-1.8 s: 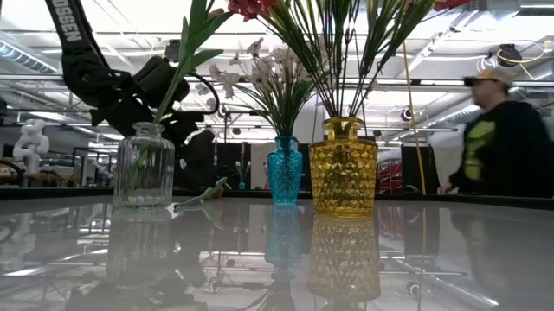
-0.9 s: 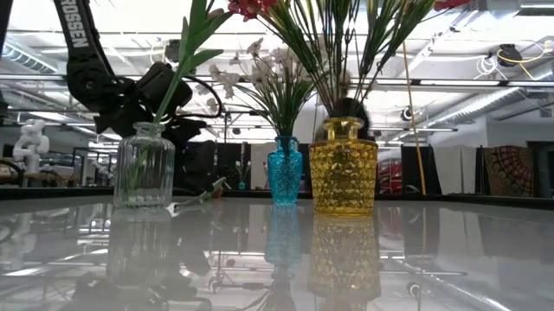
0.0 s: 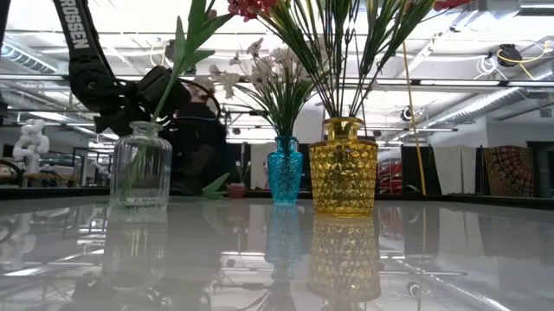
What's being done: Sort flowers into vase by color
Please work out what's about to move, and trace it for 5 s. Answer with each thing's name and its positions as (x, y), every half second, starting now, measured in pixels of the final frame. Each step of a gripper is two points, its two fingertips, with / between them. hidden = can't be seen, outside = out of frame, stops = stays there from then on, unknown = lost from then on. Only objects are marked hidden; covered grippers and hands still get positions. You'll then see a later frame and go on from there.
red flower with leafy green stem: (191, 194) (172, 165) (147, 111) hidden hidden hidden hidden hidden hidden hidden hidden
robot's left gripper: (199, 192)/(200, 192) (187, 160)/(187, 160) (167, 106)/(167, 106) outside outside outside outside outside outside outside outside

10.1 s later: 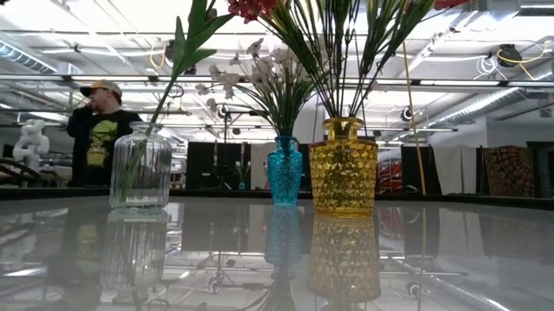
red flower with leafy green stem: hidden (138, 14) (138, 36) (137, 58) (135, 76) (128, 75) (125, 73) (123, 69) stops
robot's left gripper: outside outside outside outside (141, 4)/(141, 2) (140, 34)/(137, 24) (126, 37)/(117, 17) (94, 17)/outside (81, 18)/(57, 1) (104, 39)/(104, 39) (116, 49)/(116, 49)

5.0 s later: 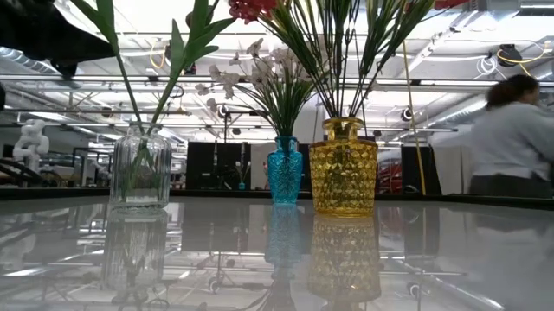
robot's left gripper: (116, 49)/(116, 49) (123, 65)/(123, 65) (131, 68)/(131, 68) (139, 75)/(139, 75) (144, 65)/(144, 65) (147, 80)/(147, 80) (144, 77)/(144, 77) (139, 60)/(139, 60) (143, 78)/(143, 78) (144, 80)/(144, 80) (145, 83)/(145, 83)
robot's right gripper: outside outside outside (540, 58)/(540, 58) (487, 57)/(487, 57) (443, 74)/(443, 74) (435, 88)/(435, 88) (449, 80)/(449, 80) (457, 70)/(457, 70) (456, 61)/(456, 61) (450, 68)/(450, 68)

